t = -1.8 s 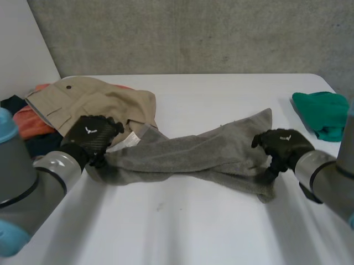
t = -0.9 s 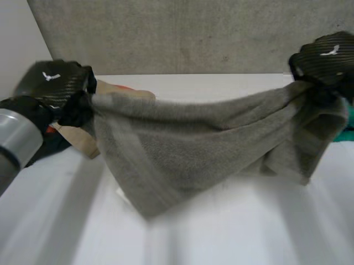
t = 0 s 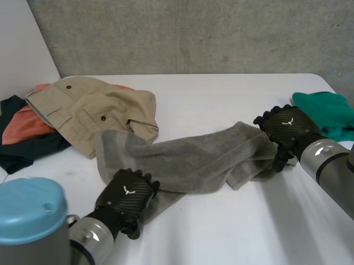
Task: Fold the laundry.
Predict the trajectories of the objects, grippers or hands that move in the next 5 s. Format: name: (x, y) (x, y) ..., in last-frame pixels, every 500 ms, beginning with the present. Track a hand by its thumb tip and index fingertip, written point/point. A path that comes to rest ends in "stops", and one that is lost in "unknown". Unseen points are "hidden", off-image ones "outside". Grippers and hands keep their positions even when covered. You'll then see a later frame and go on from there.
gray towel: (183, 166) (183, 166) (183, 166) (183, 166) (183, 166) (183, 166) (183, 165) (183, 165) (188, 161) (197, 155) (191, 151)
left robot hand: (135, 236)/(155, 193) (136, 216)/(151, 191) (139, 217)/(154, 197) (140, 211)/(155, 191) (142, 212)/(156, 190) (143, 213)/(157, 190) (139, 200)/(153, 178) (143, 209)/(157, 186) (142, 203)/(154, 185) (130, 171)/(140, 156) (112, 143)/(118, 129)
right robot hand: (276, 169)/(256, 123) (278, 176)/(258, 130) (280, 178)/(261, 132) (282, 179)/(262, 133) (282, 182)/(262, 136) (282, 184)/(262, 138) (282, 183)/(263, 137) (282, 184)/(262, 137) (282, 185)/(262, 138) (284, 182)/(263, 135) (275, 166)/(262, 138)

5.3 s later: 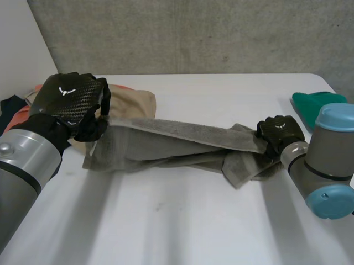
gray towel: (185, 149) (199, 119) (213, 153) (206, 142) (189, 131) (191, 135) (190, 134) (187, 129) (187, 137) (185, 139) (184, 145)
left robot hand: (101, 129)/(105, 117) (87, 87)/(89, 77) (106, 123)/(111, 113) (108, 131)/(113, 121) (102, 149)/(106, 139) (97, 148)/(101, 137) (95, 147)/(100, 136) (86, 146)/(91, 135) (90, 155)/(95, 145) (86, 165)/(92, 154) (82, 177)/(88, 166)
right robot hand: (268, 155)/(260, 141) (296, 78)/(287, 61) (295, 123)/(283, 111) (284, 133)/(272, 123) (270, 152)/(261, 140) (286, 149)/(273, 119) (266, 156)/(241, 138) (278, 130)/(268, 121) (273, 153)/(249, 132) (267, 146)/(249, 134) (271, 159)/(244, 138)

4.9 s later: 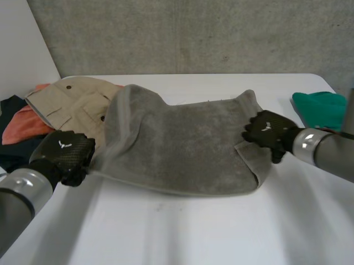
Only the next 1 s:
left robot hand: (81, 178)/(87, 167) (83, 171)/(88, 159) (82, 171)/(88, 160)
right robot hand: (275, 161)/(245, 138) (256, 150)/(238, 139) (270, 154)/(244, 133)

